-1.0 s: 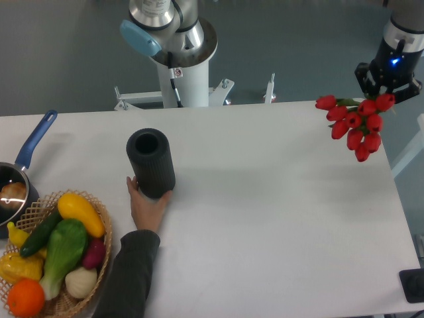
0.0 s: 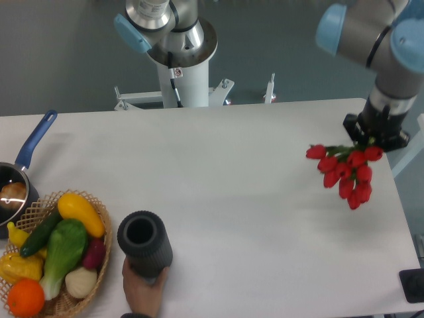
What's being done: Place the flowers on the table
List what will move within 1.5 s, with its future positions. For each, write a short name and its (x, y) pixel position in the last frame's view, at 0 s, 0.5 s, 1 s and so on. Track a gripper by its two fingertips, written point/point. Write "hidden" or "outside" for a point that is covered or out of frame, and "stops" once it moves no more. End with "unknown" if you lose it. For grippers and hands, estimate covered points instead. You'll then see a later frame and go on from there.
red tulip bouquet: (347, 170) (327, 198) (309, 212) (309, 212)
robot gripper: (366, 147)/(376, 150) (340, 177)/(355, 181) (311, 190)/(345, 199) (333, 173)/(380, 182)

